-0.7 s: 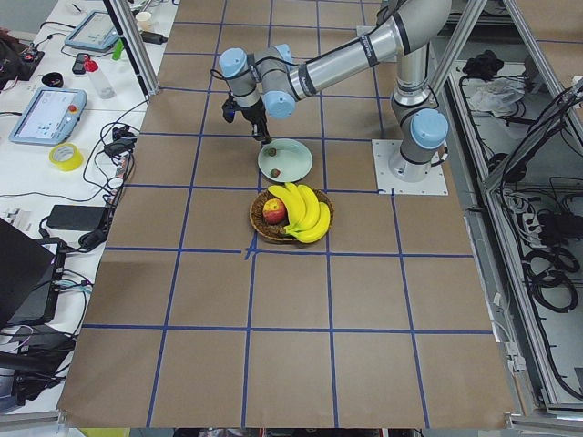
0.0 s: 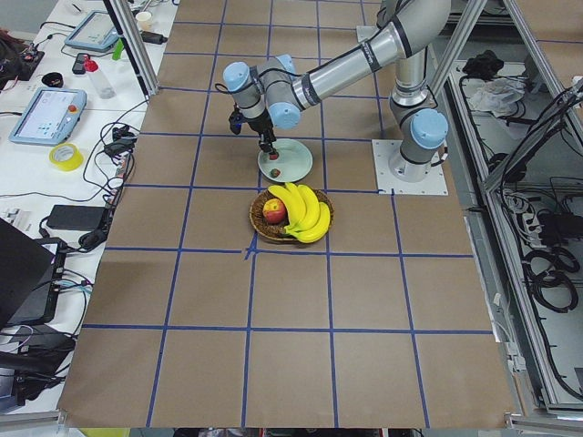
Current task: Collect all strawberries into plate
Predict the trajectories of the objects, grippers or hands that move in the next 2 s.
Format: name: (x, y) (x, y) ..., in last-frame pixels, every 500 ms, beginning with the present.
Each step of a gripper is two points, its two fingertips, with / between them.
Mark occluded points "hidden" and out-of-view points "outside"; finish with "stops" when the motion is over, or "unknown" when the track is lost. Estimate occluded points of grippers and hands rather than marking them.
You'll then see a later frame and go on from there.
robot's left gripper: (274, 154)/(274, 143) (256, 139)/(256, 120) (249, 102)/(246, 82) (255, 84)/(253, 65) (263, 77)/(263, 58)

